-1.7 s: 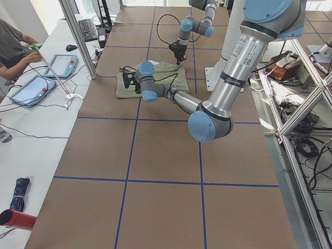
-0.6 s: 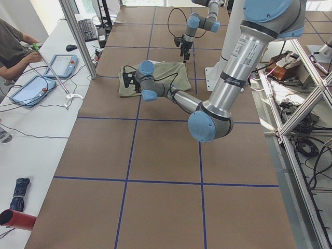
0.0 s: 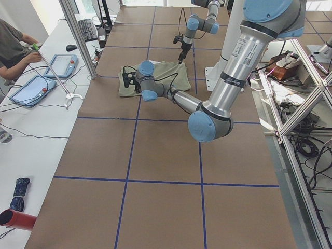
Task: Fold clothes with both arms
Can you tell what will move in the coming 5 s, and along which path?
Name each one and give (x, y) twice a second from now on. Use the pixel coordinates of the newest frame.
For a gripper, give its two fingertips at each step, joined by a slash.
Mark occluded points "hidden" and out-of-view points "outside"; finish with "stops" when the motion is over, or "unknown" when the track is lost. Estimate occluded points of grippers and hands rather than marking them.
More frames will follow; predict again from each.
robot's left gripper: (136, 91)/(134, 84) (136, 91)/(134, 84) (136, 91)/(134, 83) (136, 91)/(134, 83) (140, 90)/(138, 83) (162, 85)/(158, 78) (181, 86)/(177, 79) (191, 90)/(186, 84) (193, 91)/(188, 85) (193, 91)/(189, 86) (191, 87)/(191, 86)
robot's right gripper: (180, 64)/(184, 59) (179, 67)/(184, 63) (179, 68)/(183, 65) (182, 68)/(182, 67) (181, 65)/(181, 64) (185, 64)/(185, 64) (187, 65)/(187, 64) stops

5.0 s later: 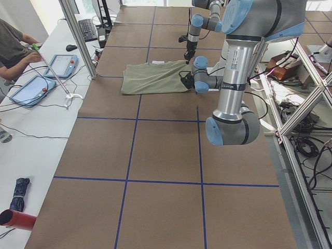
olive green shirt: (156, 78) (157, 77) (157, 77) (157, 77) (154, 78) (152, 79) (150, 80) stops
robot's left gripper: (191, 87)/(191, 87) (199, 78)/(198, 78) (189, 66)/(189, 66) (160, 68)/(159, 67) (145, 77)/(145, 76) (125, 89)/(125, 87) (121, 93)/(119, 85) (122, 99)/(122, 91) (123, 101)/(123, 93) stops
robot's right gripper: (187, 64)/(188, 64) (194, 59)/(194, 59) (188, 52)/(189, 52) (165, 52)/(166, 52) (149, 60)/(150, 59) (132, 63)/(136, 60) (128, 56)/(133, 51) (136, 57)/(139, 54) (147, 68)/(147, 68) (144, 69)/(144, 69) (133, 55)/(133, 55)

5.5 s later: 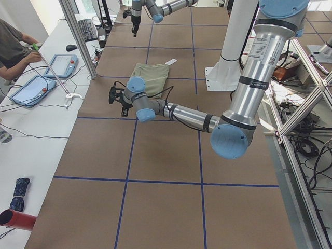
robot's left gripper: (123, 114)/(124, 105) (115, 138)/(119, 129) (119, 153)/(125, 141) (131, 151)/(139, 135) (142, 154)/(149, 138) (134, 161)/(140, 145) (132, 167)/(137, 150) (135, 173)/(139, 155) (138, 175)/(141, 156) (137, 174)/(141, 155) (135, 171)/(140, 153)
robot's right gripper: (135, 38)/(135, 38) (144, 20)/(145, 17) (152, 9)/(152, 5) (155, 9)/(155, 4) (157, 9)/(157, 4) (158, 9)/(158, 4) (158, 9)/(158, 4) (160, 11)/(160, 7) (162, 10)/(162, 6) stops

